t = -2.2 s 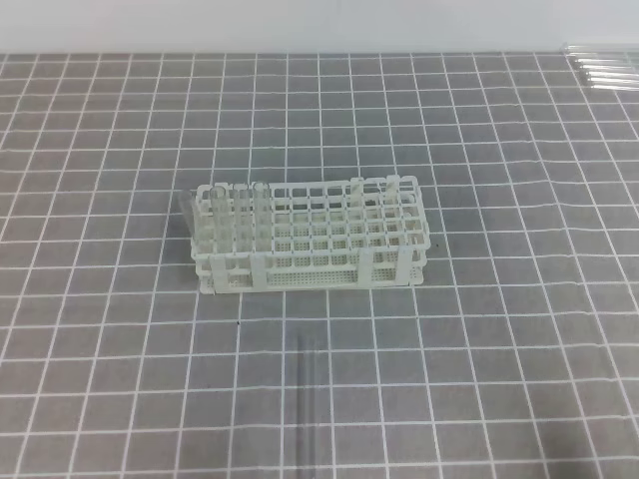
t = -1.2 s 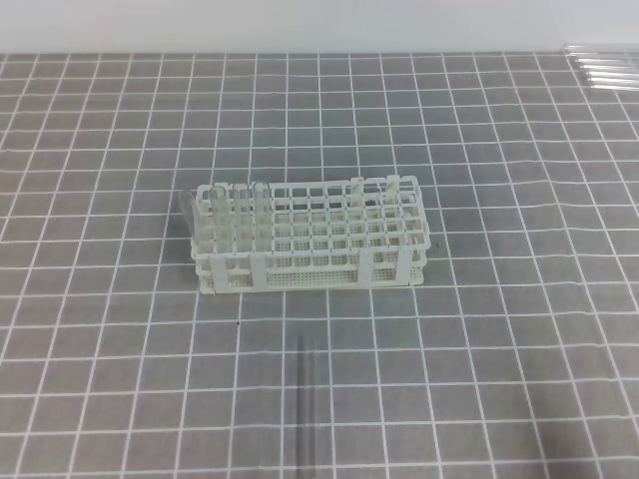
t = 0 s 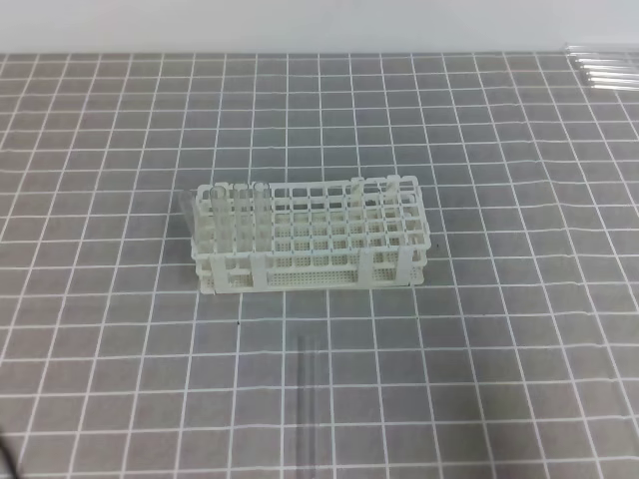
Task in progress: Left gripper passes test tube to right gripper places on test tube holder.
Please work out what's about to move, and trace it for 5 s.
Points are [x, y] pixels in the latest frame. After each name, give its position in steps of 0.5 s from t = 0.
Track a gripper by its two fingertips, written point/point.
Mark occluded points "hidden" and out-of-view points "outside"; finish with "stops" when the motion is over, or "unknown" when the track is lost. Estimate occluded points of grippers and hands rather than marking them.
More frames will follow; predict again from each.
clear glass test tube: [306, 408] [306, 408] [306, 408] [306, 408] [306, 408] [306, 408] [306, 408] [307, 408] [308, 407] [295, 361] [243, 323]
left gripper: outside [117, 344]/[116, 367] [321, 342]/[318, 361] [369, 371]/[290, 391] [376, 388]/[286, 404] [384, 405]/[282, 417] [382, 418]/[276, 422] [370, 431]/[279, 418] [339, 427]/[289, 414] [308, 376]/[284, 366] [235, 356]/[242, 359]
right gripper: outside outside outside outside outside outside outside outside outside [630, 368]/[634, 345] [589, 356]/[593, 334]

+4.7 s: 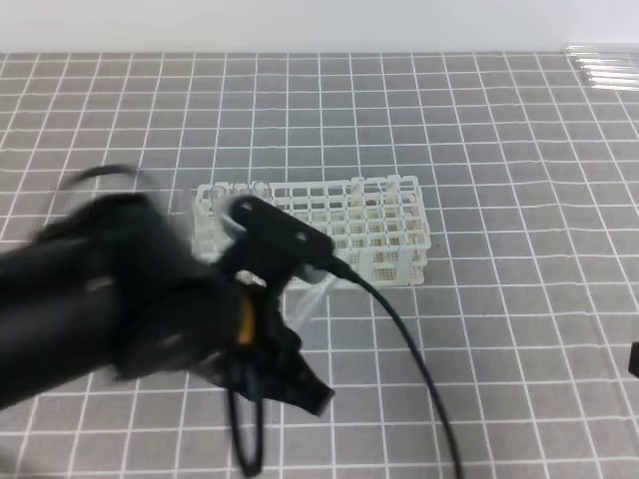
clear glass test tube: [287, 331] [214, 317] [224, 287] [235, 257] [264, 252] [283, 250] [285, 272] [285, 271] [293, 276] [299, 279] [302, 280]
left gripper: [297, 344]/[278, 334] [194, 363]/[218, 376] [211, 326]/[234, 339] [228, 288]/[251, 301] [257, 283]/[279, 299] [276, 281]/[298, 297] [280, 304]/[299, 321] [284, 302]/[301, 321] [284, 306]/[304, 323] [287, 309]/[307, 325] [286, 307]/[310, 329]
right gripper: [630, 368]/[634, 345] [561, 348]/[565, 326] [436, 297]/[442, 278] [312, 246]/[318, 230] [365, 244]/[376, 227] [329, 254]/[365, 224] [256, 216]/[309, 181] [255, 204]/[309, 172] [251, 211]/[304, 183] [255, 209]/[291, 189] [258, 209]/[281, 195]

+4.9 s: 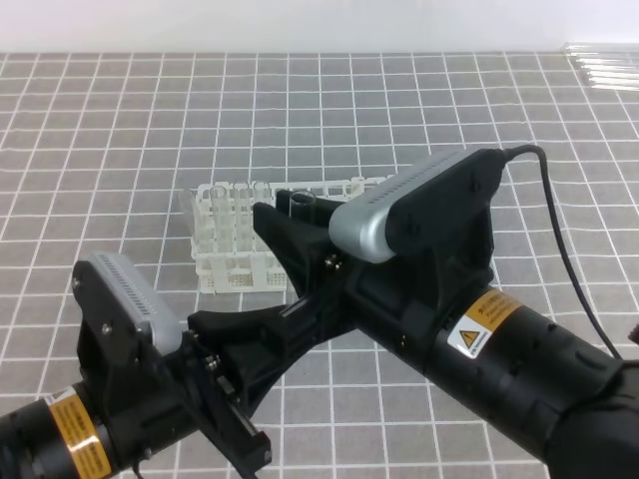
clear glass test tube: [301, 280] [307, 278] [314, 282] [321, 285] [328, 287] [335, 285] [328, 264] [299, 215] [282, 173] [283, 181] [283, 182]
left gripper: [287, 309]/[307, 325] [285, 296]/[324, 345] [217, 340]/[248, 378] [150, 383]/[172, 410] [95, 417]/[110, 435] [90, 413]/[105, 431] [83, 408]/[99, 427] [75, 403]/[91, 420] [68, 399]/[84, 415] stops
right gripper: [257, 210]/[280, 196] [263, 207]/[286, 194] [268, 211]/[292, 196] [274, 214]/[298, 199] [280, 217]/[304, 201] [287, 214]/[311, 196] [283, 194]/[305, 177] [260, 148]/[282, 135] [250, 111]/[271, 101] [254, 120]/[274, 113] [255, 121]/[274, 114]

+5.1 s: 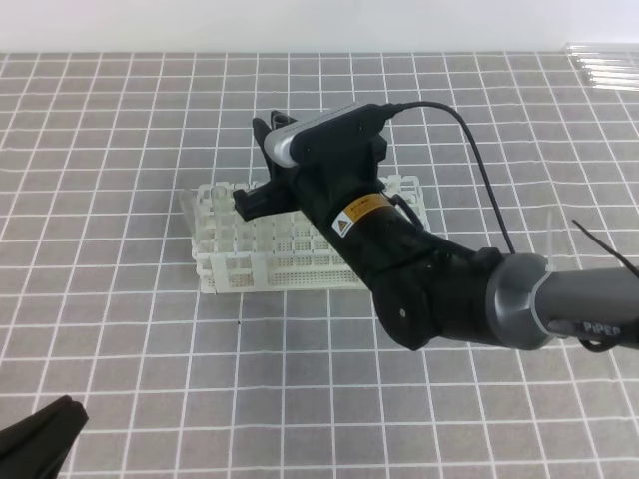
clear glass test tube: [284, 183] [279, 179] [277, 184] [278, 197] [281, 197] [281, 208] [281, 213] [281, 213] [281, 213] [281, 213] [288, 212]
right gripper: [256, 122]/[275, 115] [247, 118]/[266, 110] [246, 127]/[265, 118] [248, 144]/[267, 135] [254, 143]/[274, 136] [243, 131]/[284, 123] [247, 98]/[296, 92] [229, 131]/[270, 120] [215, 133]/[245, 124] [226, 137]/[255, 127] [240, 138]/[267, 127]

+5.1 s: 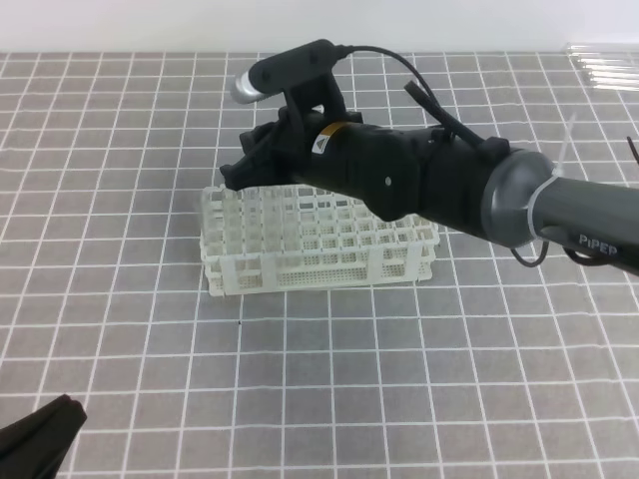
right gripper: [243, 138]/[270, 127] [245, 140]/[273, 128] [259, 132]/[282, 123] [264, 130]/[287, 124] [260, 118]/[286, 107] [256, 106]/[286, 91] [419, 235]/[435, 218] outside outside outside outside

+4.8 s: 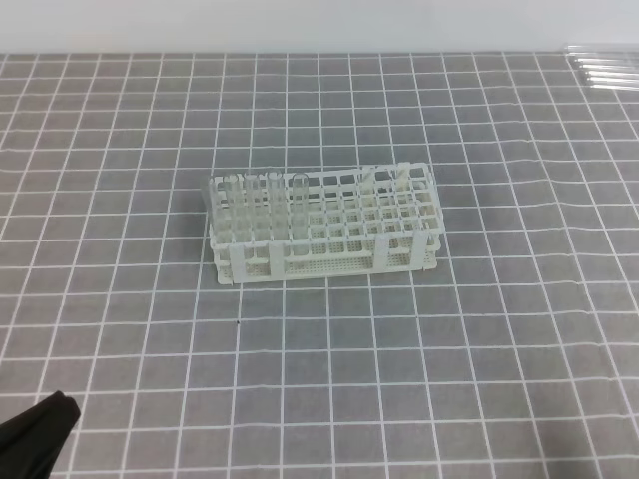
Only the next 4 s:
left gripper: [61, 394]/[78, 411] [55, 391]/[72, 408] [67, 399]/[85, 416] [95, 424]/[109, 441] outside outside outside outside outside

